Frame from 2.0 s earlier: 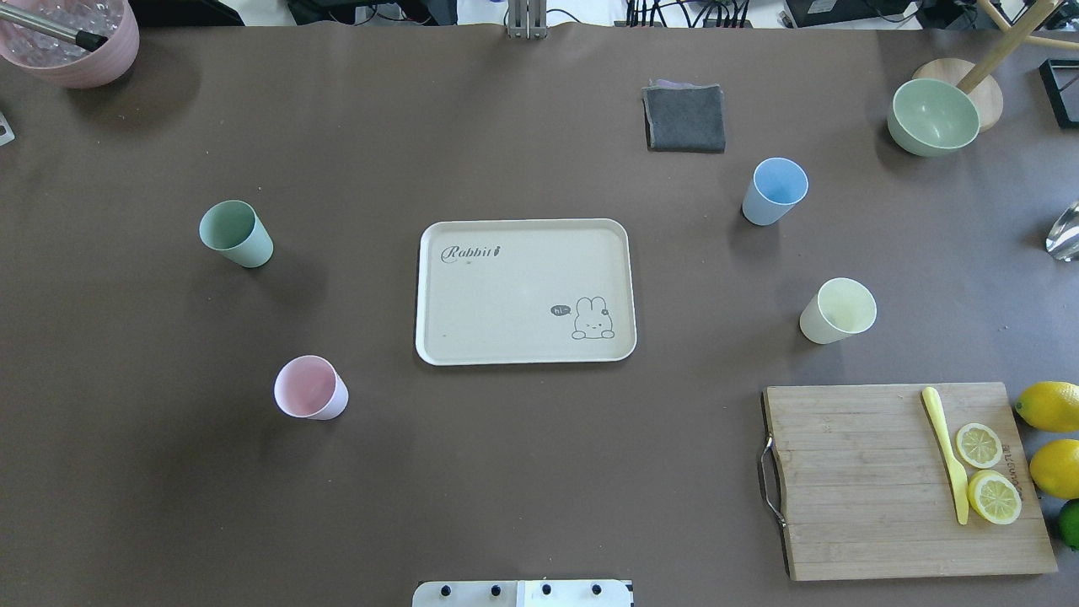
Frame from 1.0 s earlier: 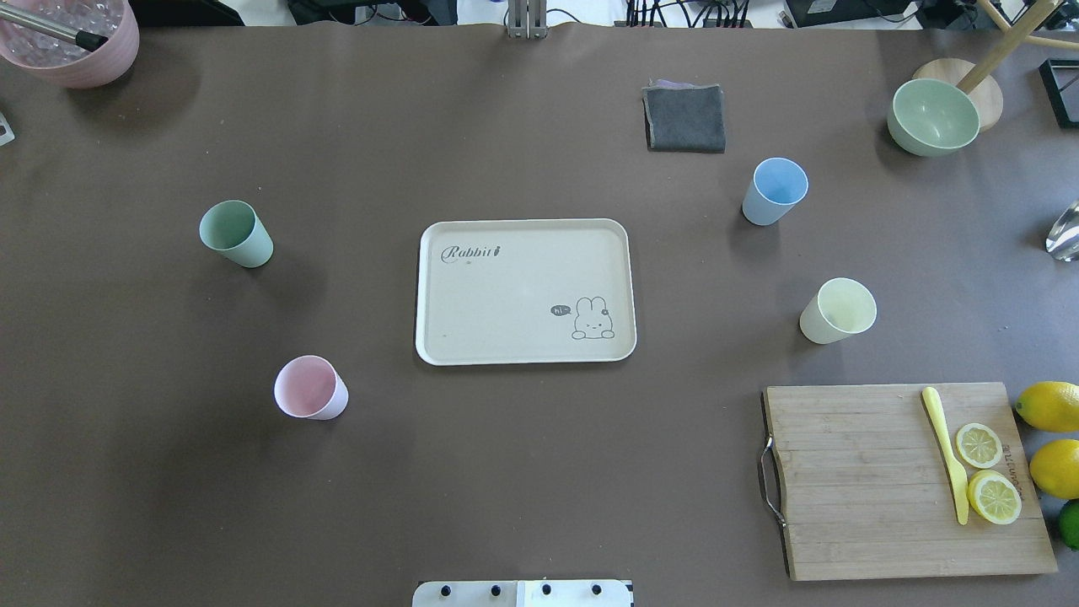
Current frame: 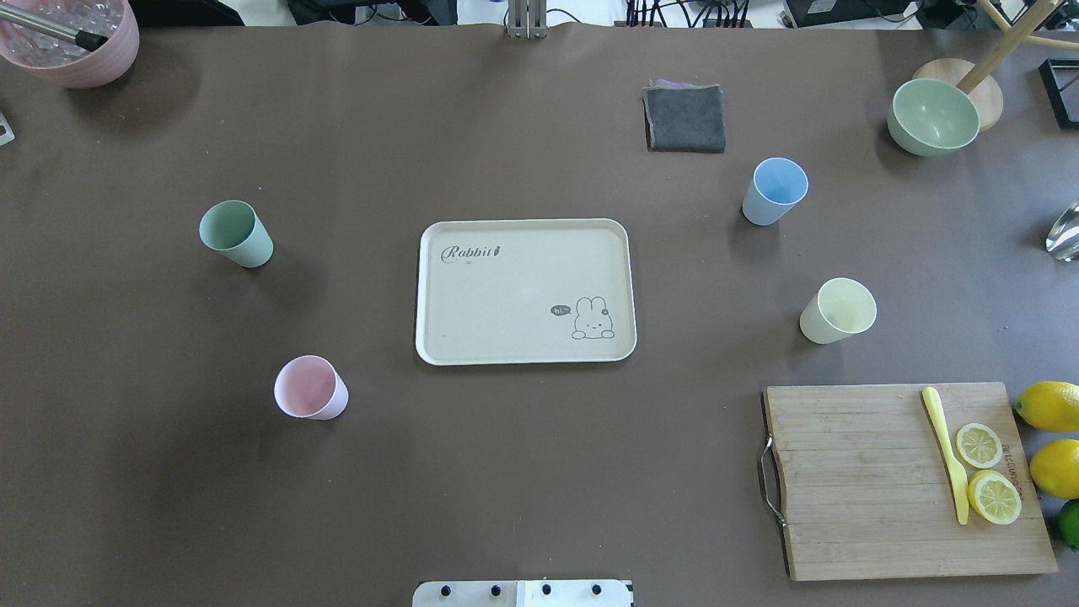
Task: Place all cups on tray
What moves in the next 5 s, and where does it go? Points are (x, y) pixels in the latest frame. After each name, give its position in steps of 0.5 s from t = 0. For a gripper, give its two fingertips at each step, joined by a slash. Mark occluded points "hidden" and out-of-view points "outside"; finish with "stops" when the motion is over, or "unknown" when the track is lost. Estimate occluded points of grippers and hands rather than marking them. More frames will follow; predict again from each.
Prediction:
robot's right gripper: outside outside outside outside outside outside (989, 208)/(1055, 207) (875, 234)/(938, 235) (861, 281)/(923, 279) (852, 304)/(915, 302) (847, 310)/(901, 307)

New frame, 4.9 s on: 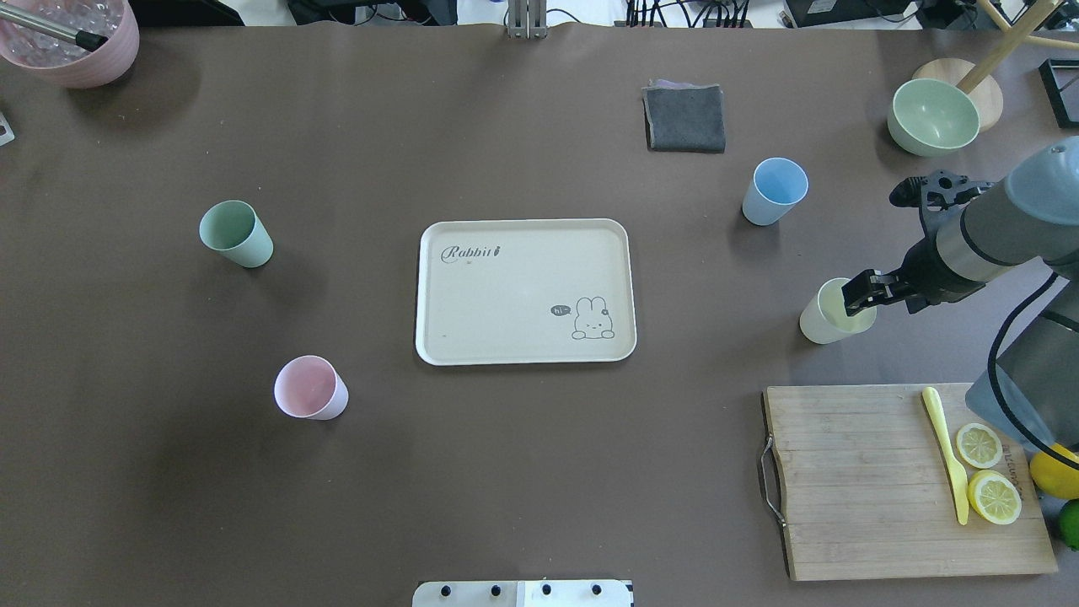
cream cup: (838, 310) (828, 304) (813, 296) (749, 271) (656, 276) (601, 287) (590, 299) (585, 307) stops
robot's left gripper: outside outside outside outside outside/(48, 214) (76, 284)/(147, 275) (128, 321)/(199, 313) (139, 333)/(209, 325) (145, 340)/(216, 333) (174, 372)/(244, 366) (216, 380)/(283, 374)
robot's right gripper: (847, 309)/(906, 306) (848, 309)/(866, 308) (834, 295)/(835, 295) (781, 273)/(783, 273) (674, 280)/(676, 281) (617, 291)/(619, 291) (615, 302)/(617, 303) (609, 309)/(611, 310) (605, 308)/(609, 309) (583, 287)/(636, 294) (595, 263)/(665, 276)

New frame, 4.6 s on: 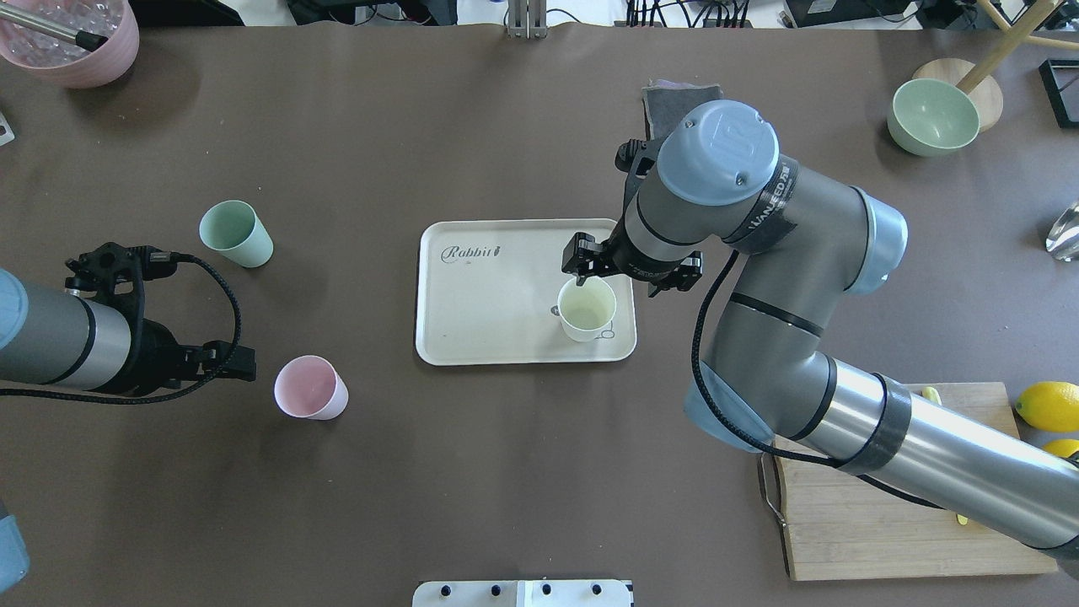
pink cup: (310, 388) (310, 388) (310, 388) (317, 380) (342, 355) (386, 315) (433, 300) (441, 303) (450, 308) (460, 327) (455, 325)
robot's left gripper: (182, 377)/(251, 371) (226, 380)/(292, 375) (255, 392)/(306, 390) (293, 394)/(303, 394) (306, 354)/(307, 354) (367, 319)/(369, 319) (406, 305)/(407, 305) (417, 305)/(419, 304) (427, 322)/(429, 322) (430, 327)/(433, 326) (414, 320)/(454, 313)
robot's right gripper: (582, 279)/(646, 288) (600, 258)/(670, 272) (626, 236)/(698, 252) (652, 217)/(725, 234) (687, 198)/(760, 214) (757, 181)/(830, 187) (805, 159)/(877, 158) (817, 144)/(882, 141) (818, 146)/(882, 143) (813, 154)/(877, 151) (799, 171)/(860, 167)

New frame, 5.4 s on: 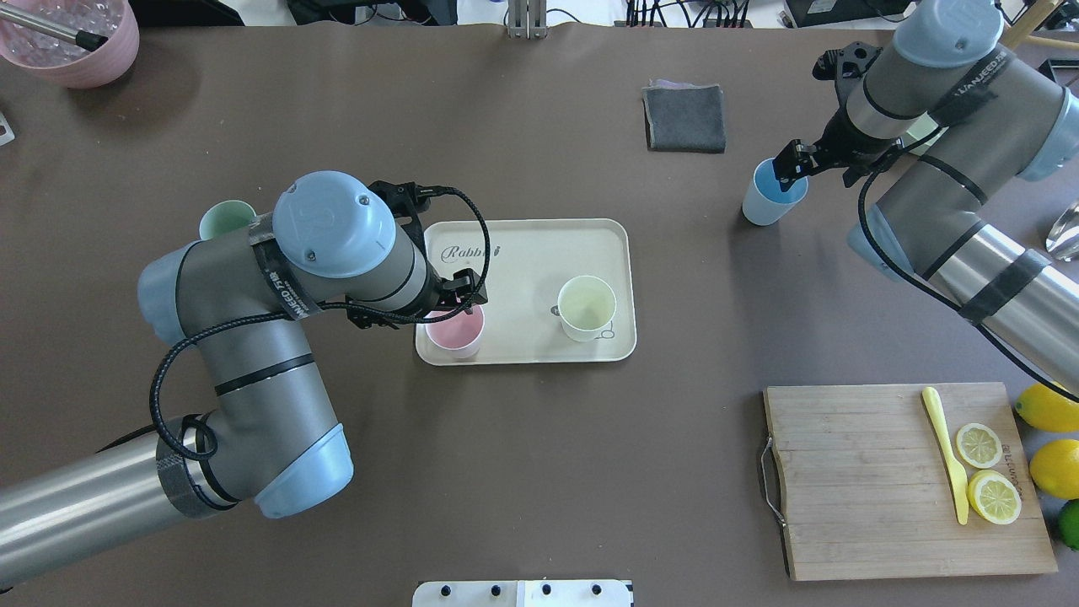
blue cup: (776, 191) (775, 189) (771, 183) (741, 175) (665, 187) (634, 195) (590, 233) stops
robot's left gripper: (399, 318)/(465, 306) (395, 311)/(462, 297) (385, 290)/(453, 275) (359, 260)/(429, 246) (315, 228)/(386, 217) (227, 174)/(299, 174) (155, 157)/(226, 165) (147, 162)/(216, 171) (156, 174)/(220, 182) (174, 204)/(235, 209) (195, 225)/(245, 230)
robot's right gripper: (784, 186)/(843, 181) (781, 199)/(821, 195) (790, 189)/(792, 188) (767, 172)/(769, 172) (685, 186)/(687, 186) (630, 216)/(632, 216) (613, 235)/(615, 235) (607, 235)/(614, 236) (585, 209)/(641, 218) (608, 167)/(671, 183) (634, 134)/(700, 155)

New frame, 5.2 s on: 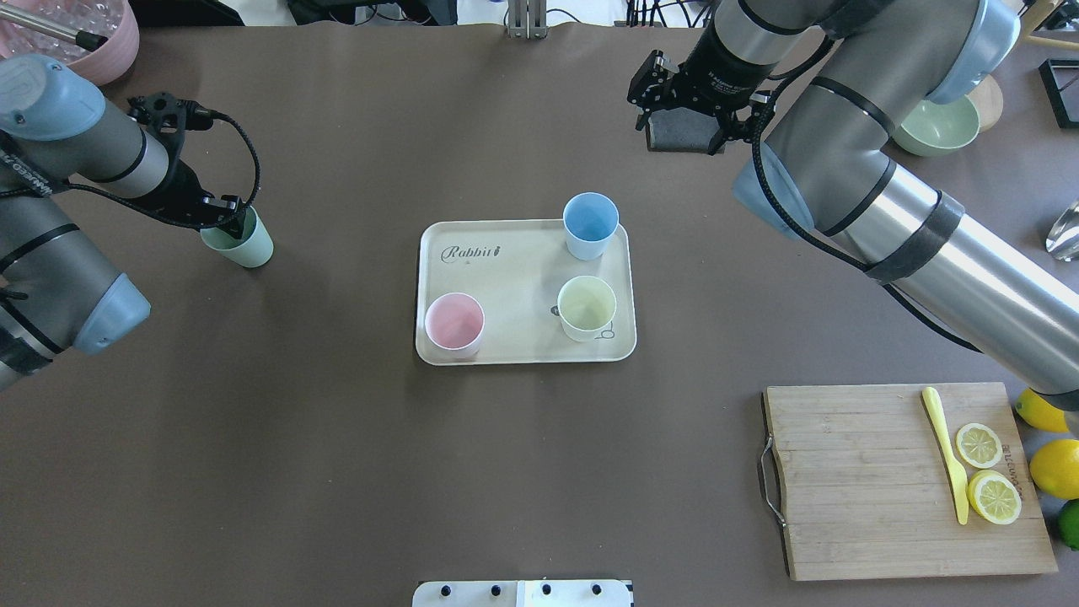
green cup: (236, 233) (249, 223) (316, 206) (390, 212) (442, 232) (454, 237) stops
robot's left gripper: (204, 227)/(240, 231) (229, 222)/(230, 222) (278, 195)/(280, 195) (385, 220)/(387, 219) (421, 239)/(422, 239) (432, 240)/(433, 240) (429, 241)/(440, 240) (365, 194)/(429, 189) (233, 128)/(302, 129) outside/(35, 81) outside
robot's right gripper: (641, 126)/(707, 149) (654, 119)/(721, 142) (702, 120)/(772, 138) (787, 124)/(859, 134) (860, 138)/(931, 143) (900, 147)/(971, 150) (917, 149)/(988, 152) (1026, 181)/outside outside outside outside

